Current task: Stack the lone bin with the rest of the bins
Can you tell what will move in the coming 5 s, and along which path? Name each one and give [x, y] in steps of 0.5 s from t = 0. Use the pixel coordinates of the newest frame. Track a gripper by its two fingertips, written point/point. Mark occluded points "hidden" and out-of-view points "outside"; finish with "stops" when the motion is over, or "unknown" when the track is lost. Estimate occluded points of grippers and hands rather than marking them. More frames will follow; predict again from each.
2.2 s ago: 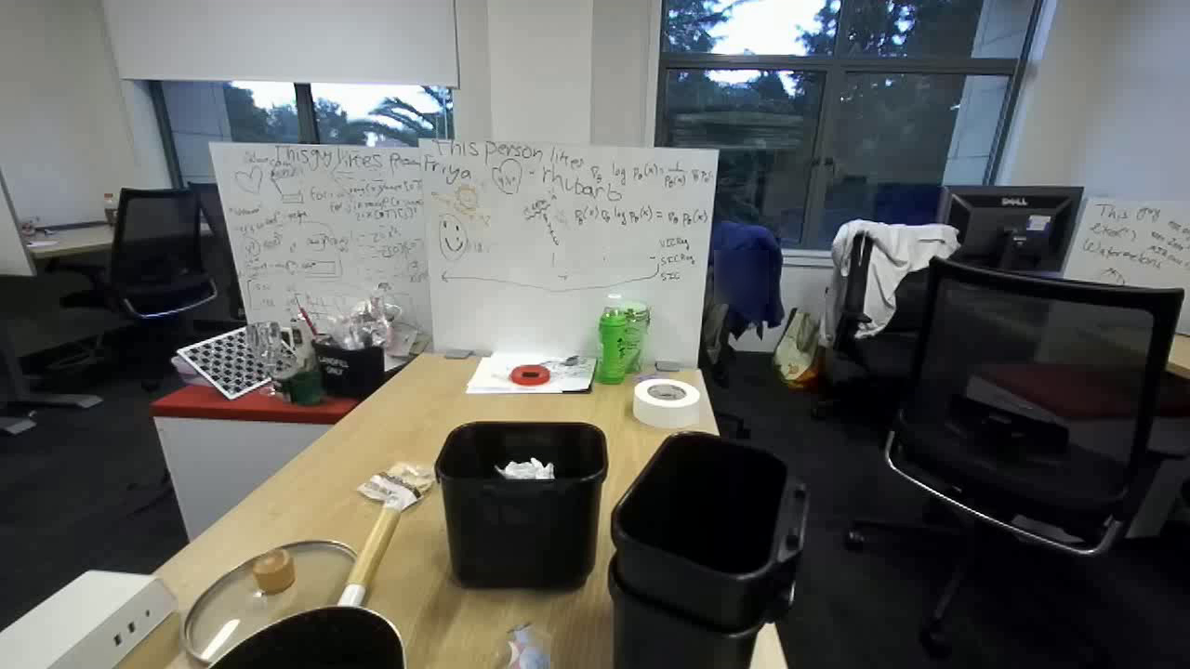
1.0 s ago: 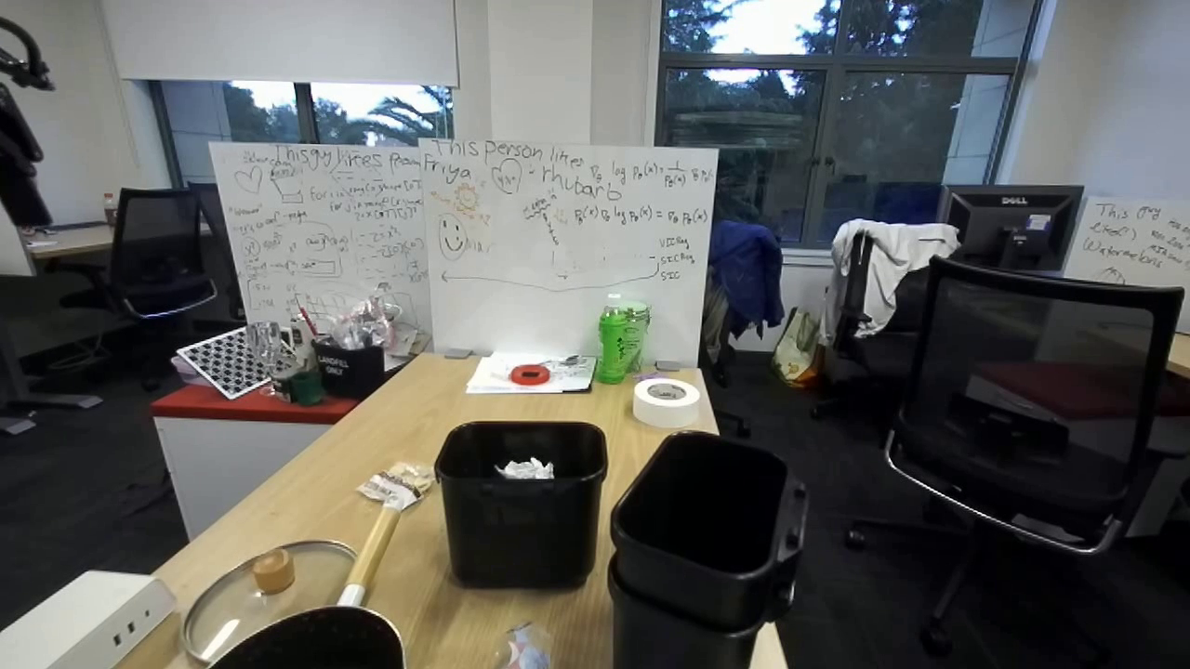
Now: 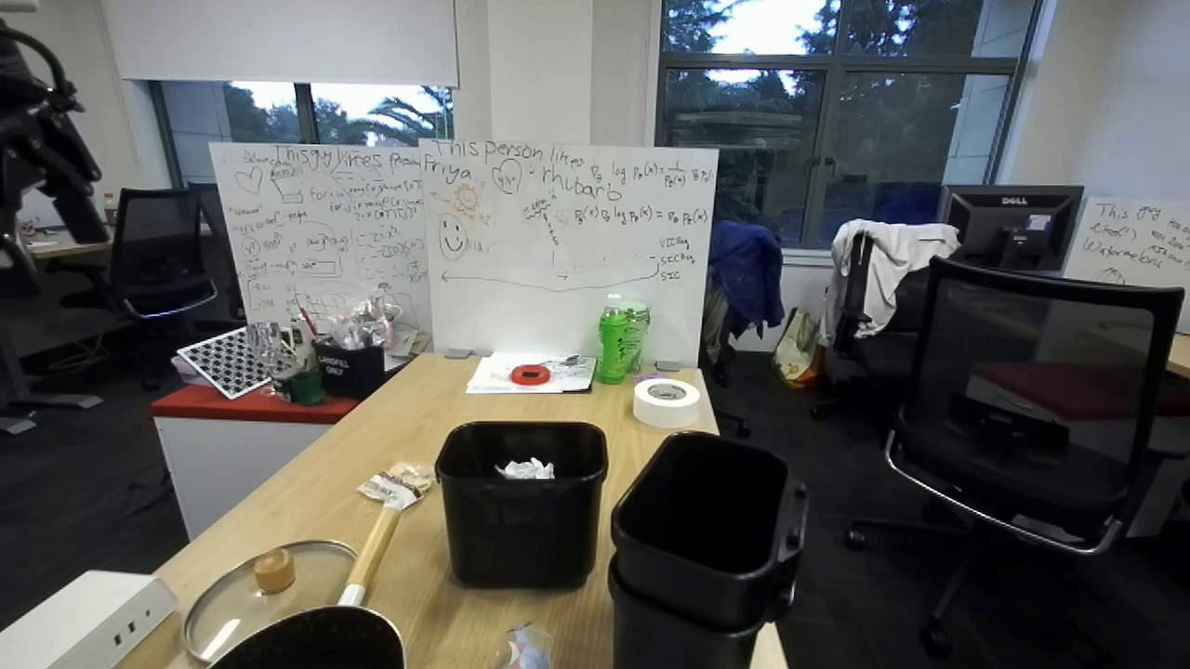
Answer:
black two-finger gripper: [20, 294]/[91, 240] [211, 398]/[283, 341] [242, 399]/[316, 346] [277, 409]/[352, 360] [345, 454]/[415, 403] [395, 485]/[462, 432] [423, 500]/[488, 445] [431, 498]/[496, 450] [429, 500]/[495, 452] [428, 508]/[493, 459] [430, 519]/[479, 480]

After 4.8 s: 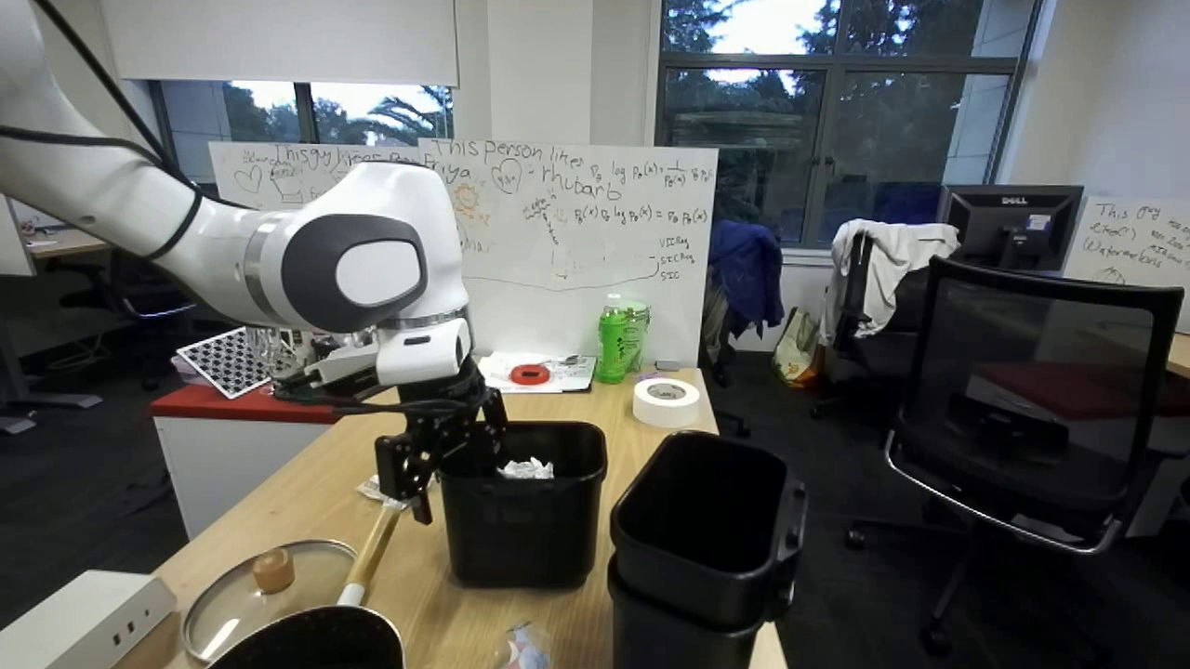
black bin with crumpled paper: [523, 502] [523, 502] [528, 494] [532, 484] [504, 472] [474, 460] [448, 457] [448, 459] [459, 441] [473, 374] [506, 351]
black two-finger gripper: [424, 522]/[489, 472] [438, 515]/[463, 493] [454, 500]/[463, 492] [459, 493]/[468, 485] [438, 466]/[448, 457] [416, 439]/[425, 428] [428, 439]/[431, 426] [426, 440]/[430, 427] [442, 423]/[446, 410] [464, 349]/[466, 338] [503, 321]/[503, 310]

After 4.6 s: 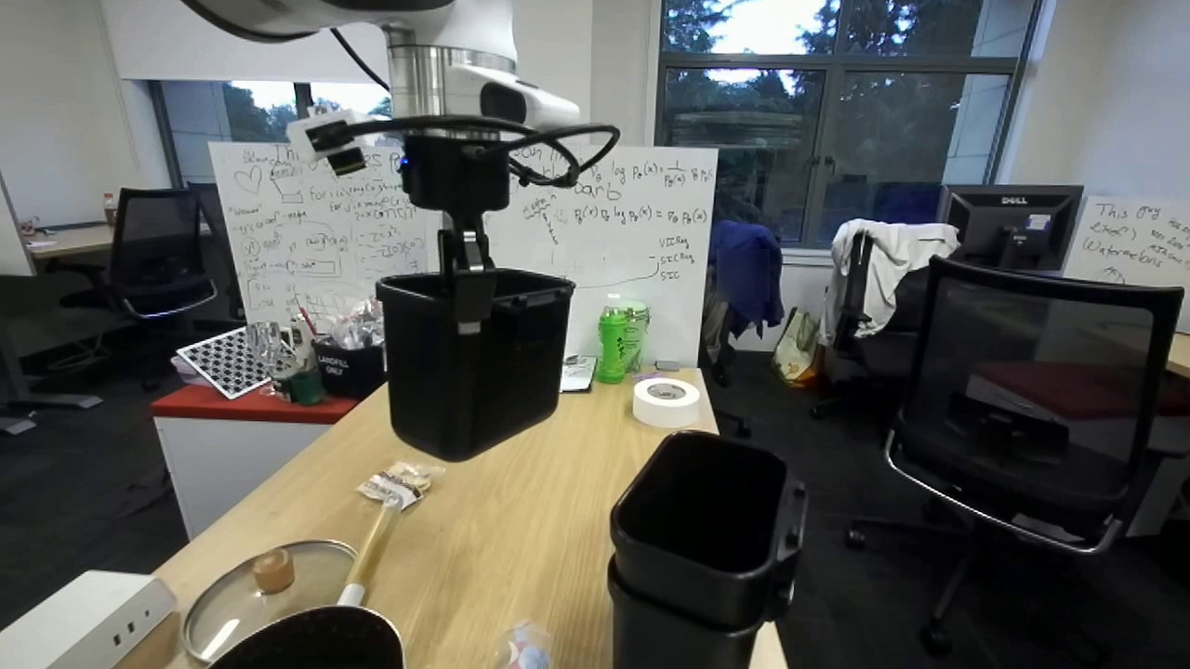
black bin with crumpled paper: [476, 359] [514, 349] [552, 340] [584, 334] [612, 331] [640, 328] [686, 336] [726, 352] [733, 372] [698, 400] [676, 413]
black two-finger gripper: [469, 333]/[470, 322] [511, 318]/[511, 308] [554, 303]/[551, 294] [594, 296]/[590, 287] [634, 294]/[627, 286] [673, 292]/[664, 285] [721, 310]/[712, 302] [765, 335]/[755, 325] [790, 351]/[779, 342] [768, 377]/[756, 366] [747, 389]/[735, 378]

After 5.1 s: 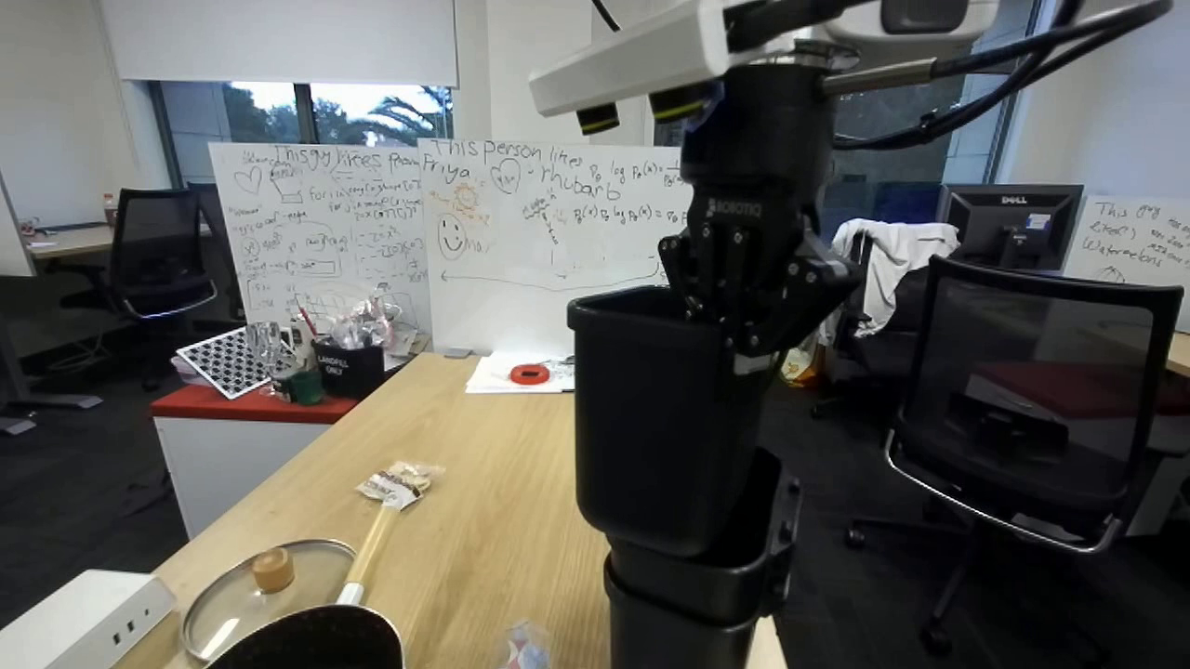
black bin with crumpled paper: [673, 414] [673, 412] [673, 410] [689, 397] [710, 391] [721, 399] [708, 424] [692, 448] [691, 464] [690, 479] [690, 488]
black two-finger gripper: [744, 390]/[733, 379] [738, 392]/[728, 381] [733, 393]/[723, 382] [739, 388]/[730, 377] [758, 387]/[748, 376] [774, 396]/[763, 384] [769, 414]/[758, 402] [753, 437]/[732, 420] [753, 466]/[704, 433] [753, 496]/[675, 446] [719, 476]/[630, 422]

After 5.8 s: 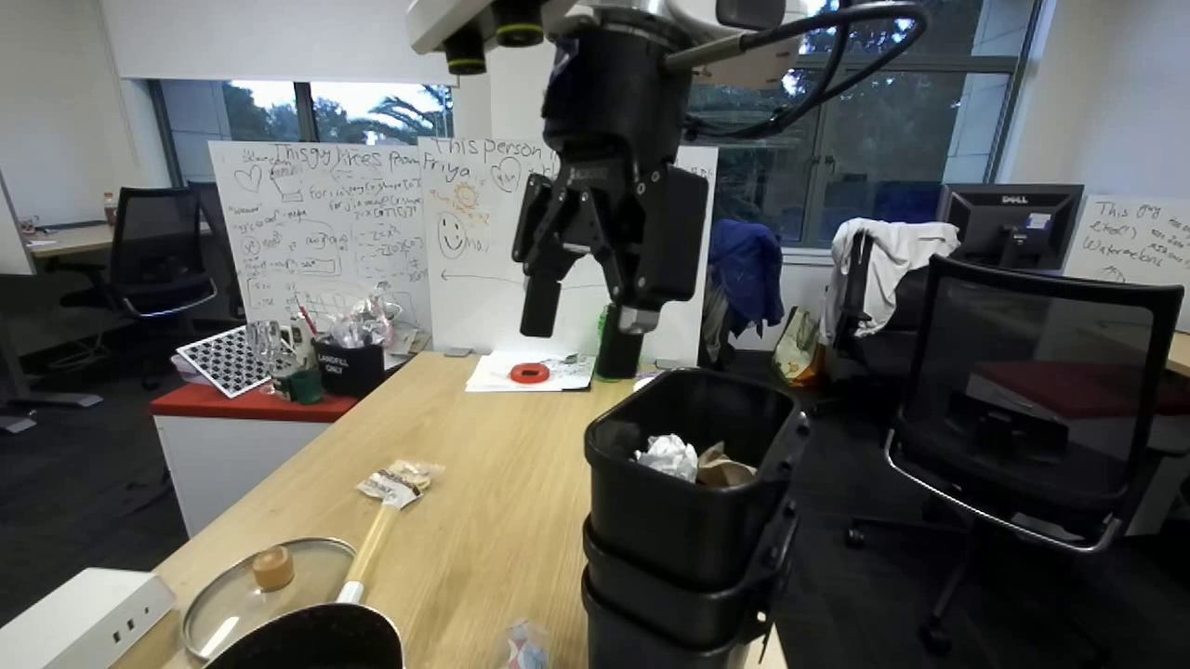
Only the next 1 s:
black two-finger gripper: [615, 377]/[535, 334] [521, 372]/[419, 341] [481, 401]/[346, 386]

